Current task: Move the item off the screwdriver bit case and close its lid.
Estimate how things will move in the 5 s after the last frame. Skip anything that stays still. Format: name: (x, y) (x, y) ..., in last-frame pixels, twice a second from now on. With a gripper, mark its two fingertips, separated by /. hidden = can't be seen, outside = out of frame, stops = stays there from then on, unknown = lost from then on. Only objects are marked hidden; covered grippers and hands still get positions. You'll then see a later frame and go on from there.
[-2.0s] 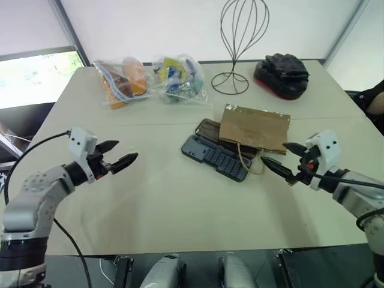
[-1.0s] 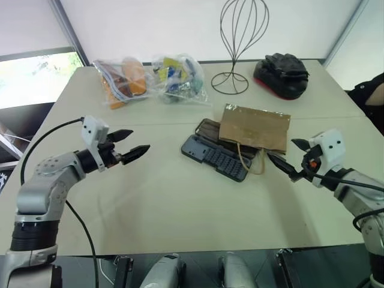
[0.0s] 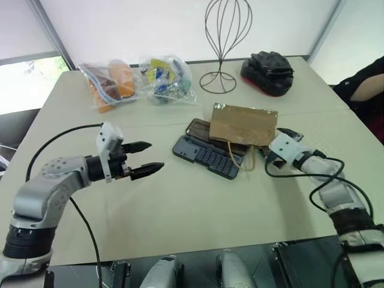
brown paper bag: (243, 127) (241, 126) (311, 110) (344, 118) (337, 133) (338, 134) (336, 134) (333, 134) stops
screwdriver bit case with translucent lid: (212, 149) (212, 150) (212, 149) (212, 149) (214, 149) (213, 149) (211, 148) (210, 149) (212, 153) (214, 157) (207, 183)
left gripper: (152, 145)/(164, 164) (149, 147)/(164, 164) (159, 145)/(172, 164) (167, 146)/(179, 167) (169, 146)/(181, 166) (163, 143)/(175, 162) (158, 141)/(171, 160) (153, 139)/(167, 158) (151, 144)/(164, 162) (148, 148)/(161, 167) (154, 158)/(164, 182)
right gripper: (258, 148)/(277, 128) (254, 139)/(262, 137) (318, 129)/(323, 127) (350, 137)/(359, 132) (344, 149)/(364, 139) (311, 142)/(332, 128) (261, 130)/(281, 112) (233, 132)/(250, 112) (234, 137)/(244, 125) (235, 143)/(237, 137) (215, 150)/(215, 148)

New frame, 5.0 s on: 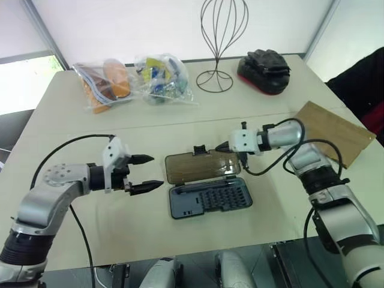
brown paper bag: (332, 134) (332, 134) (333, 134) (334, 135) (336, 135) (339, 137) (336, 137) (333, 138) (338, 139) stops
screwdriver bit case with translucent lid: (207, 183) (205, 178) (206, 178) (206, 179) (207, 179) (209, 179) (208, 179) (206, 178) (206, 171) stops
left gripper: (154, 158)/(164, 182) (154, 158)/(164, 181) (163, 166)/(171, 182) (173, 177)/(177, 186) (181, 191)/(182, 194) (182, 190)/(182, 192) (185, 190)/(185, 193) (185, 191)/(185, 193) (187, 186)/(187, 189) (185, 167)/(185, 170) (175, 153)/(176, 155)
right gripper: (215, 150)/(215, 148) (220, 152)/(220, 150) (221, 148)/(225, 138) (225, 143)/(233, 124) (228, 141)/(240, 116) (224, 150)/(234, 130) (216, 155)/(220, 146) (218, 153)/(219, 149) (218, 141)/(218, 138) stops

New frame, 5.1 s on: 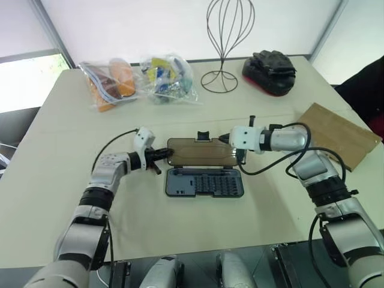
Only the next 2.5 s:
screwdriver bit case with translucent lid: (204, 169) (205, 175) (207, 182) stops
left gripper: (174, 151)/(175, 153) (178, 159)/(178, 161) (180, 179)/(180, 182) (198, 128)/(198, 130) (206, 156)/(206, 158) (206, 167)/(205, 169)
right gripper: (218, 139)/(218, 137) (229, 130)/(238, 113) (245, 112)/(265, 85) (221, 173)/(226, 162) (207, 206)/(208, 204) (203, 201)/(204, 198)

